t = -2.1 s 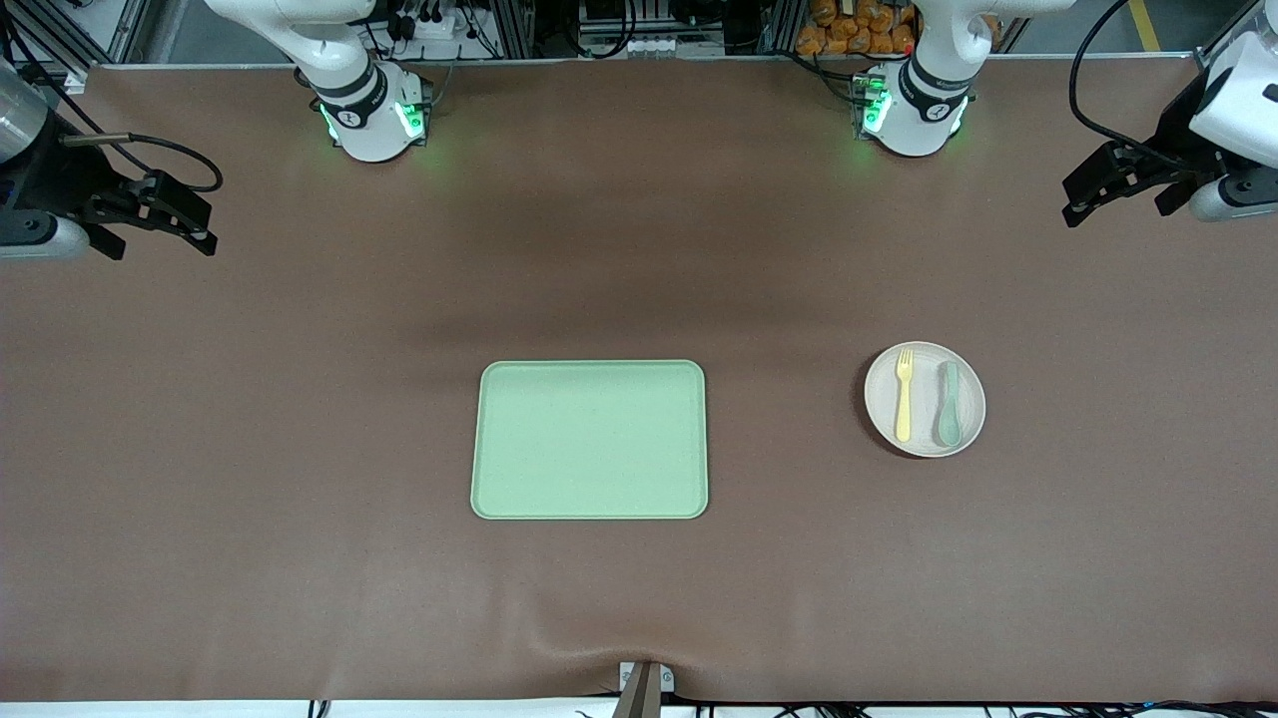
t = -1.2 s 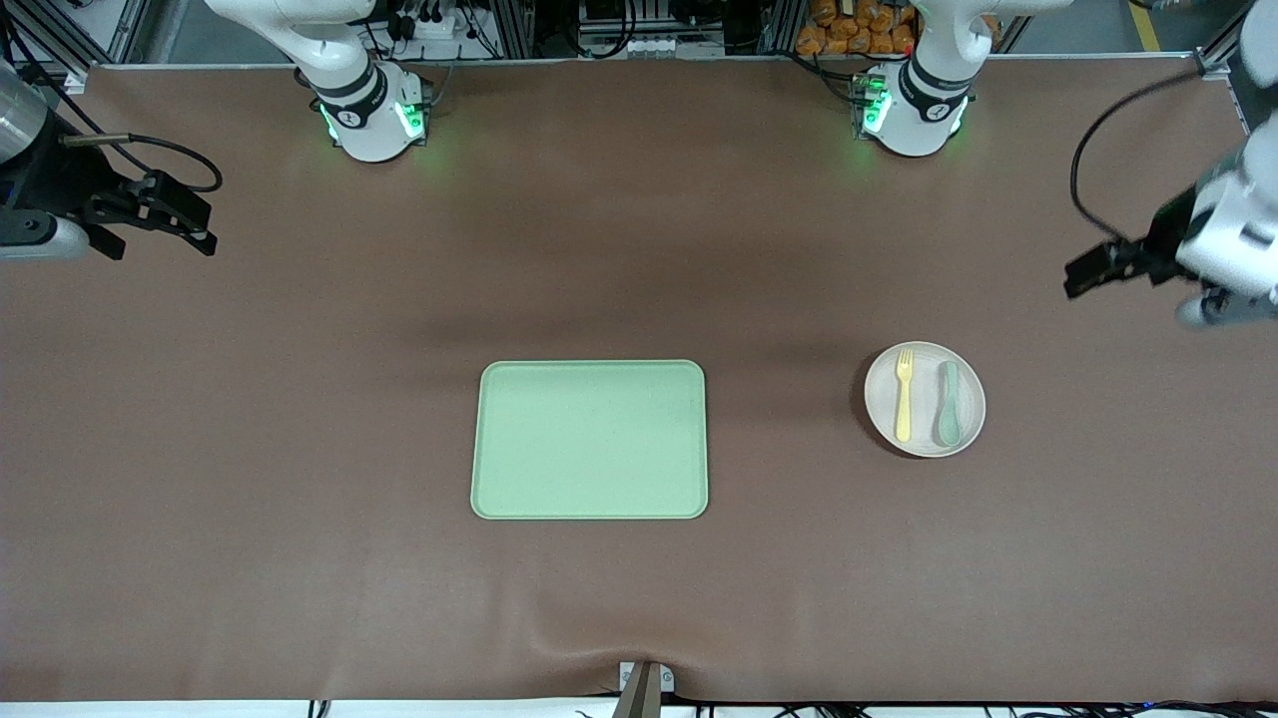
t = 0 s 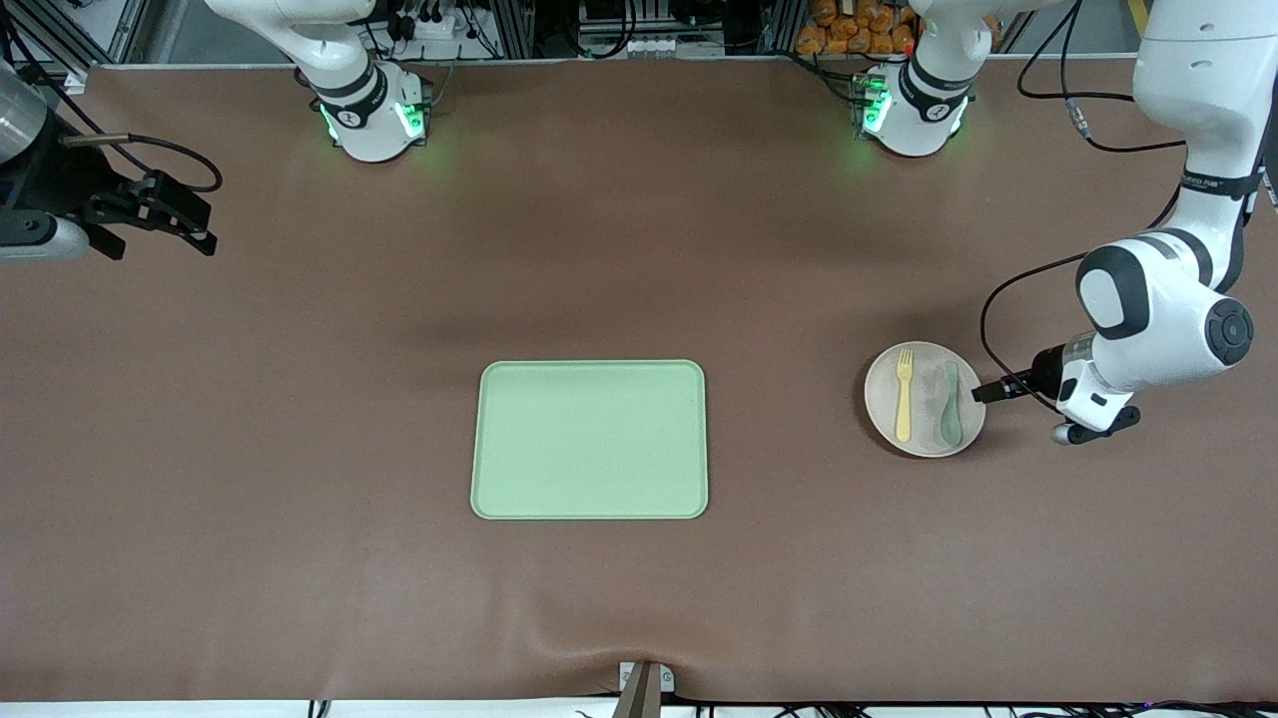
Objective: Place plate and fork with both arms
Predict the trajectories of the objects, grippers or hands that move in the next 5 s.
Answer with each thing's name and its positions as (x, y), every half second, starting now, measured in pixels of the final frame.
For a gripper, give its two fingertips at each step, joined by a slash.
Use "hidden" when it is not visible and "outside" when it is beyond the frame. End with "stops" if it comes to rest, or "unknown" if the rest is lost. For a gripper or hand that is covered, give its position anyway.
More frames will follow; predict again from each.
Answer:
beige round plate: (925, 399) (925, 399) (925, 399) (923, 406) (914, 428) (855, 435) (736, 436) (659, 434) (633, 436) stops
yellow fork: (903, 395) (903, 395) (903, 395) (905, 408) (902, 439) (842, 444) (722, 443) (645, 436) (620, 436) stops
pale green spoon: (949, 403) (949, 403) (949, 403) (949, 407) (940, 423) (885, 434) (769, 438) (690, 437) (661, 440) stops
robot's left gripper: (976, 396)/(1009, 385) (975, 399)/(1000, 389) (968, 400)/(984, 392) (970, 398)/(975, 396) (962, 403)/(963, 402) (926, 418)/(928, 418) (810, 425)/(813, 425) (703, 429)/(705, 429) (688, 432)/(690, 433) (678, 434)/(688, 436) (685, 432)/(737, 441)

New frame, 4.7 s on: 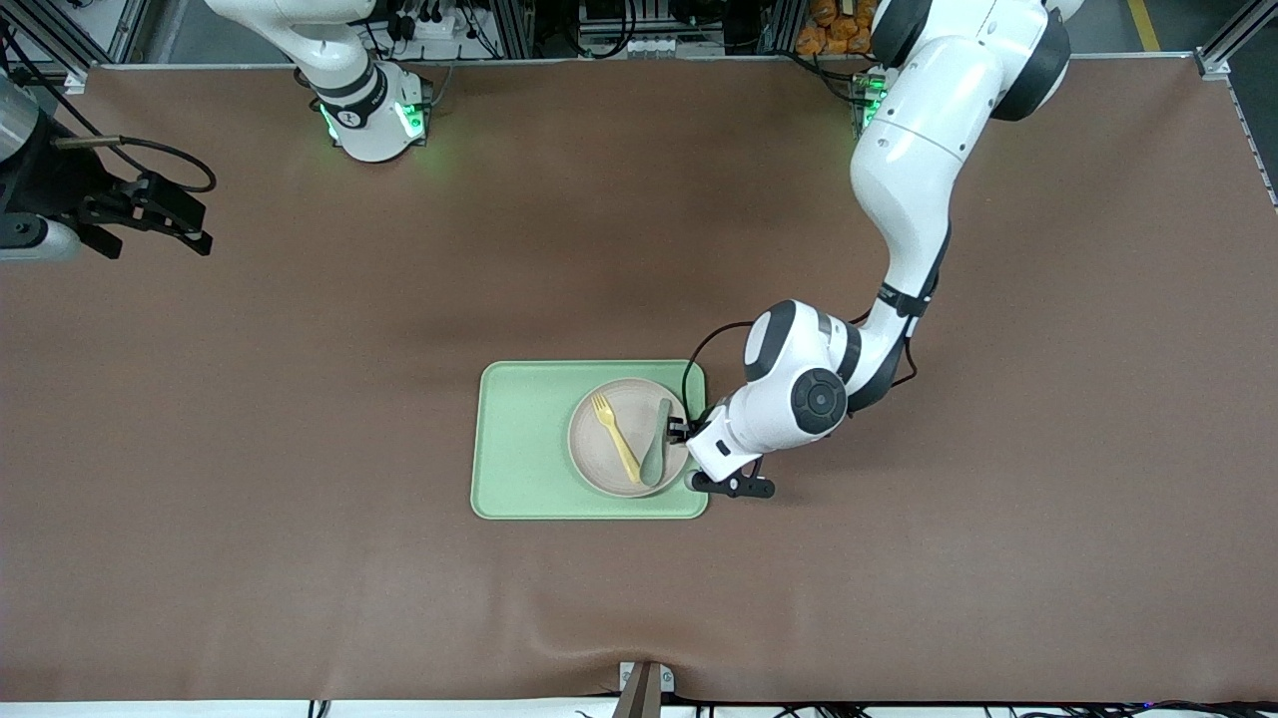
robot's left gripper: (670, 436)/(693, 439) (739, 420)/(802, 431) (983, 393)/(1053, 390) (1063, 356)/(1142, 350) (1071, 330)/(1153, 326) (1034, 312)/(1117, 313) (1055, 301)/(1137, 300) (1064, 275)/(1148, 272) stops
robot's right gripper: (124, 251)/(207, 248) (146, 267)/(225, 263) (231, 294)/(306, 279) (365, 374)/(436, 359) (477, 430)/(541, 411) (533, 467)/(590, 449) (564, 470)/(609, 456) (581, 460)/(618, 448) (582, 457)/(616, 447) (588, 453)/(620, 443) (591, 451)/(620, 442)

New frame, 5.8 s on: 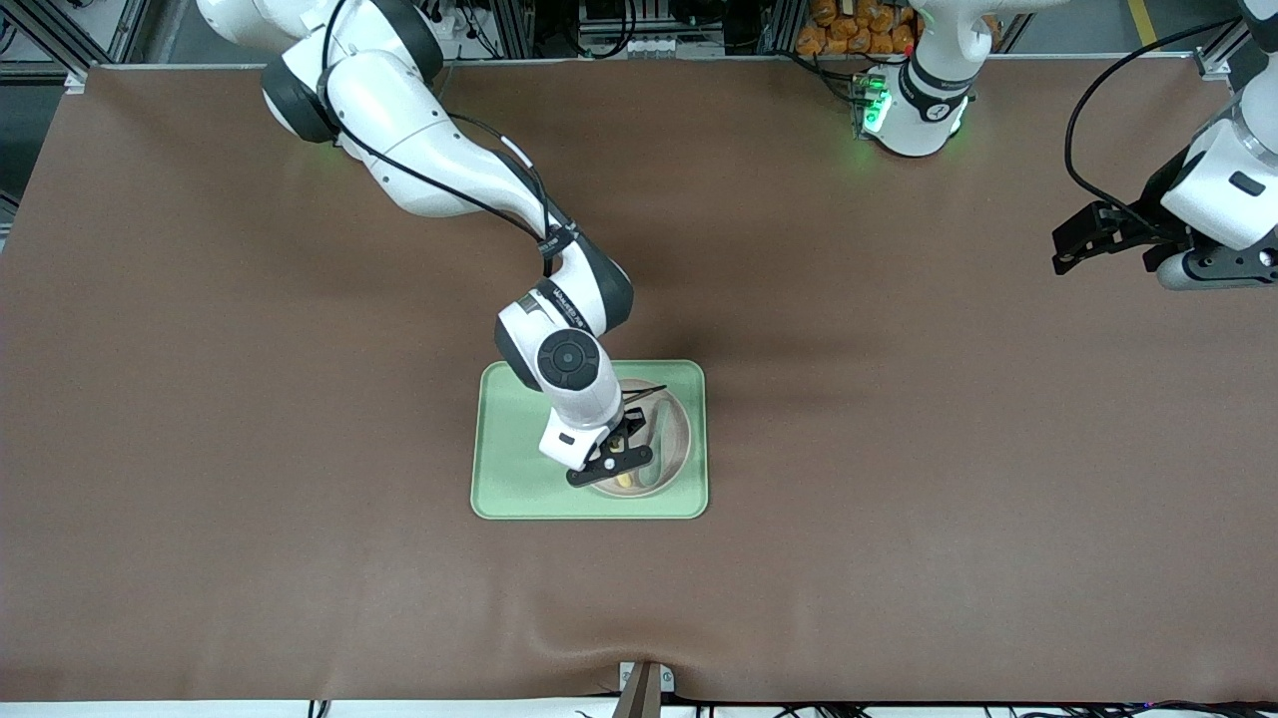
yellow fork: (615, 439) (597, 449) (578, 459) (550, 471) (524, 468) (533, 457) (525, 453) stops
robot's right gripper: (605, 446)/(614, 443) (605, 448)/(610, 447) (601, 452)/(605, 451) (545, 476)/(549, 476) (514, 470)/(518, 470) (530, 461)/(533, 461) (518, 456)/(521, 456) (527, 447)/(530, 447) (520, 447)/(536, 446) (494, 455)/(535, 449) (446, 460)/(496, 449)

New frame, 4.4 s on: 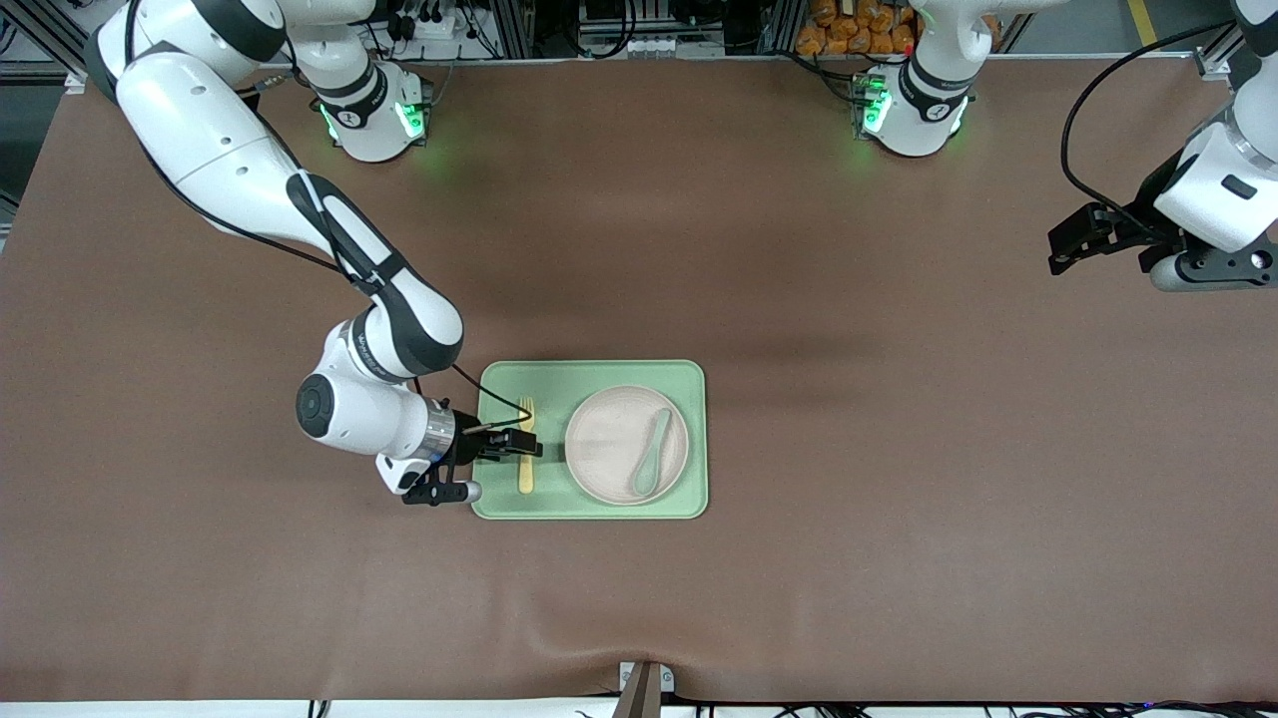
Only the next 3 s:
robot's left gripper: (1055, 268)/(1137, 265) (1057, 271)/(1139, 268) (1065, 267)/(1149, 264) (1075, 245)/(1162, 242) stops
robot's right gripper: (500, 455)/(539, 451) (456, 461)/(504, 450) (388, 458)/(445, 447) (285, 392)/(354, 386) (234, 274)/(312, 273) (212, 219)/(291, 223) (148, 251)/(228, 244)

